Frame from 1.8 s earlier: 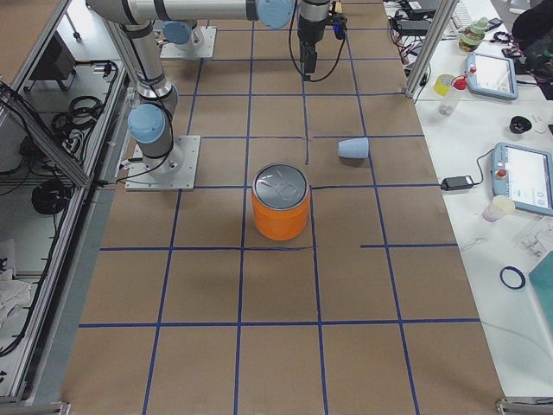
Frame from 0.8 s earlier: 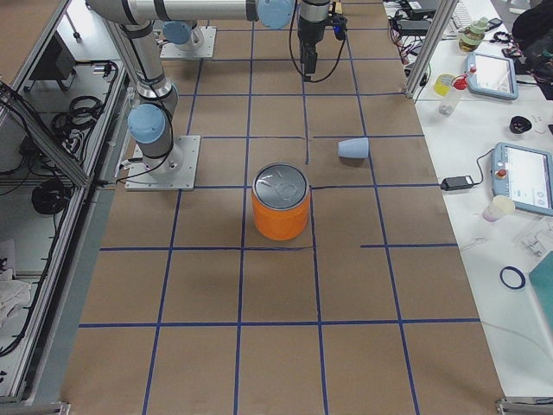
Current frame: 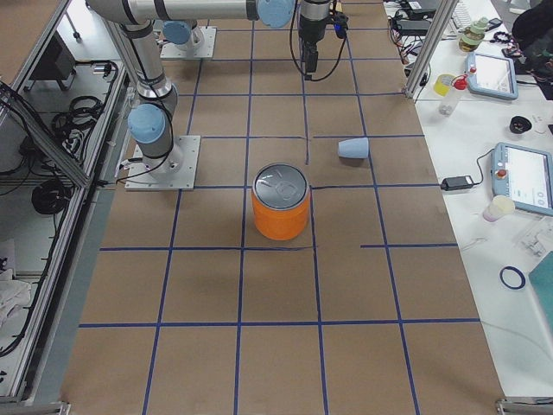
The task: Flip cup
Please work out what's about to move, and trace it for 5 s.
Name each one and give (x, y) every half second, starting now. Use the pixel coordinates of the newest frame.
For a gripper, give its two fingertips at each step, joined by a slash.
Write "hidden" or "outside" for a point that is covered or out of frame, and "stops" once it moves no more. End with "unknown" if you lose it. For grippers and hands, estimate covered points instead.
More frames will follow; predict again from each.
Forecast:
light blue cup: (353, 148) (353, 148) (353, 148) (353, 148) (353, 149) (353, 149) (356, 147) (353, 128) (346, 100) (339, 76) (332, 75)
robot's right gripper: (305, 63)/(308, 80) (309, 68)/(312, 85) (325, 81)/(328, 98) (341, 106)/(344, 123) (349, 134)/(350, 151) (352, 144)/(353, 161) (356, 146)/(358, 161) (359, 124)/(365, 137) (342, 90)/(357, 96) (332, 76)/(349, 74) (322, 71)/(338, 68)

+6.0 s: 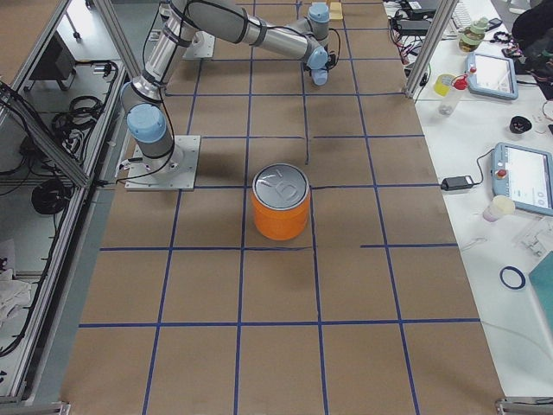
robot's left gripper: outside outside outside outside (304, 5)/(310, 7) (315, 22)/(321, 21) (316, 38)/(321, 36) (317, 46)/(322, 42) (317, 54)/(321, 50) (315, 60)/(319, 56) (315, 63)/(319, 58)
robot's right gripper: (311, 75)/(327, 72) (310, 73)/(328, 70) (310, 65)/(329, 63) (311, 59)/(329, 64) (313, 68)/(324, 81) (309, 62)/(315, 78) (312, 62)/(314, 77) (309, 70)/(310, 86) (307, 65)/(307, 83) (307, 62)/(308, 80) (305, 59)/(305, 77)

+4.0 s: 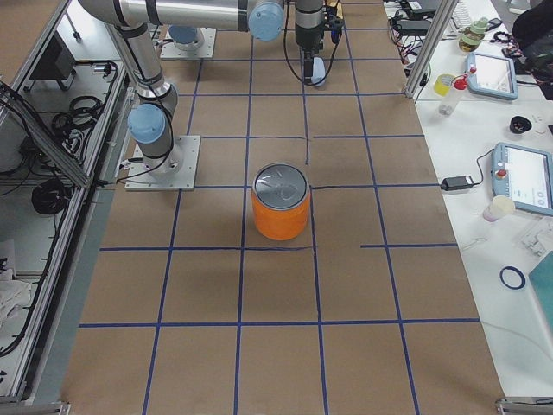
light blue cup: (317, 72) (317, 72) (317, 72) (317, 72) (318, 72) (321, 67) (324, 56) (327, 43) (329, 31) (330, 33) (331, 35)
robot's left gripper: (317, 54)/(321, 50) (315, 60)/(319, 56) (315, 63)/(319, 58) (318, 65)/(321, 61) (321, 65)/(322, 62) (323, 62)/(323, 61) (330, 50)/(331, 50) (332, 34)/(332, 35) (332, 21)/(332, 22) (334, 25)/(334, 26) (334, 27)/(334, 29)

